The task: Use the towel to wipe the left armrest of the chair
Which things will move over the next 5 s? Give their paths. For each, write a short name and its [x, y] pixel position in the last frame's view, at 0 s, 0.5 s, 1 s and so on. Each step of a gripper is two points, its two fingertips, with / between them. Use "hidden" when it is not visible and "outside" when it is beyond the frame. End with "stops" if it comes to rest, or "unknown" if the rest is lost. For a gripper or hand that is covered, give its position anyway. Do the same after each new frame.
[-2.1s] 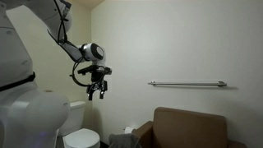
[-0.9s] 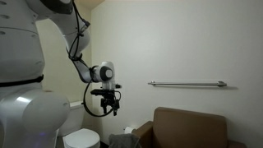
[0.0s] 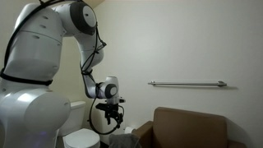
gray towel: [124, 142] [124, 142] [124, 142] [125, 142] [127, 142] [134, 140] [139, 138] [139, 138] [129, 141] [118, 144] [118, 144]
gripper: [118, 128]/[109, 124] [122, 139]/[113, 135] [121, 146]/[114, 143] [119, 145]/[115, 144] [120, 143]/[118, 143] [128, 137]/[127, 137] [136, 134]/[135, 133] [134, 134]/[133, 133] [124, 137]/[123, 136] outside outside

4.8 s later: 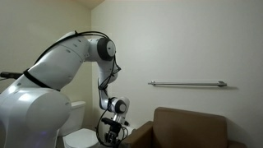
gray towel: [113, 146] [126, 142] [137, 136] [138, 134] [134, 135] [129, 138] [125, 140] [128, 141] [137, 138] [139, 137] [132, 139]
gripper: outside [118, 143]/[117, 143] [134, 130]/[133, 130] [134, 128]/[132, 127] [127, 130]/[126, 130] [120, 133]/[119, 133] [117, 137]/[116, 137] [124, 141]/[123, 140] [134, 132]/[133, 132] [137, 131]/[136, 131] [128, 135]/[127, 135]

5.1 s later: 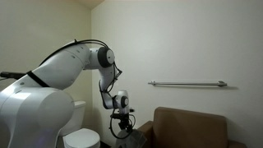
gray towel: [131, 140] [118, 144] [114, 145] [126, 141] [135, 137] [134, 138] [134, 138] [130, 139] [126, 141] [125, 142] [134, 140]
gripper: [126, 136]/[125, 136] [113, 145]/[112, 145] outside [121, 140]/[121, 140] [131, 133]/[130, 133] [133, 132]/[132, 132] [129, 134]/[128, 134] [123, 139]/[122, 138] [116, 146]/[115, 145] [121, 146]/[120, 146] [134, 137]/[134, 137]

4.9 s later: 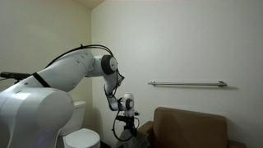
gray towel: [132, 140] [139, 138] [131, 139] [122, 141] [115, 143] [117, 144] [127, 142] [133, 140] [130, 140] [121, 141] [116, 143]
gripper: [131, 139]/[130, 139] [138, 134]/[138, 133] [129, 135]/[129, 135] [119, 139]/[119, 139] [111, 146]/[110, 146] outside [122, 143]/[122, 142] [131, 138]/[131, 138] [126, 139]/[126, 139] [116, 140]/[116, 140] [112, 146]/[112, 146]

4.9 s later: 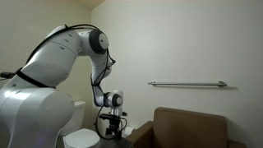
gray towel: [116, 143] [118, 144] [127, 140] [138, 137] [140, 134] [136, 136] [132, 139] [127, 141] [125, 142] [133, 140] [138, 139]
gripper: [112, 144]/[112, 144] outside [130, 140]/[129, 140] [138, 133]/[138, 133] [136, 131]/[136, 131] [132, 132]/[132, 132] [126, 136]/[126, 136] [120, 140]/[120, 140] [122, 143]/[121, 143] [131, 140]/[130, 140] [136, 134]/[136, 134]

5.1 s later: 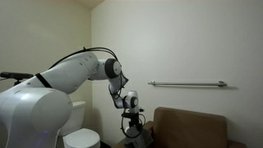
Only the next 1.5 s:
gray towel: [139, 138] [139, 138] [140, 138] [149, 146]
gripper: [136, 134]/[136, 134] [138, 133]/[135, 132] [140, 125]/[133, 123] [137, 117]/[130, 115]

